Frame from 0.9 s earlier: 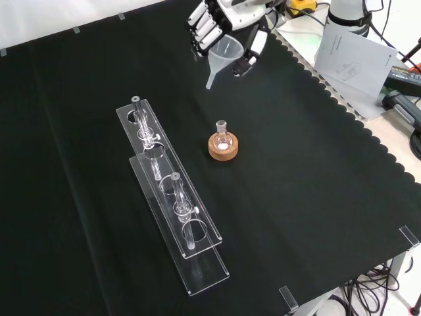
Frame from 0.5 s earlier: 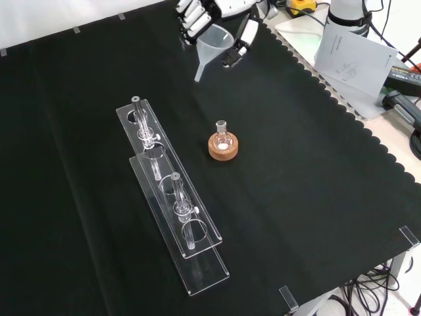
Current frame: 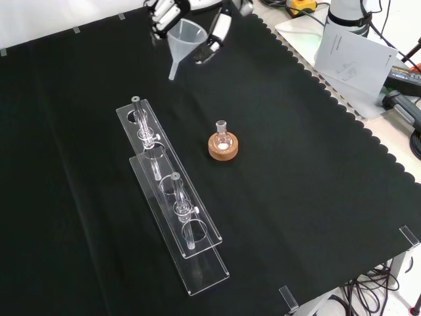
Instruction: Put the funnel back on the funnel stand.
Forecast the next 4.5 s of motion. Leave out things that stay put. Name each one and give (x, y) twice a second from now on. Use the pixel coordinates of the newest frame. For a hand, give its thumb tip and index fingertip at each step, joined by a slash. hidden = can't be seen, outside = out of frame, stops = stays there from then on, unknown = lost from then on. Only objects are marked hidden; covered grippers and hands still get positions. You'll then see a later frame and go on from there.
translucent plastic funnel: (185, 41) (159, 49) (139, 69) (134, 79) (133, 88) (132, 98) (131, 108) stops
white five-fingered robot hand: (197, 61)/(155, 43) (171, 70)/(129, 53) (153, 90)/(111, 75) (147, 98)/(107, 86) (147, 106)/(107, 96) (146, 117)/(106, 108) (159, 119)/(89, 107) (177, 107)/(106, 95) (196, 76)/(126, 56) (207, 58)/(137, 33)

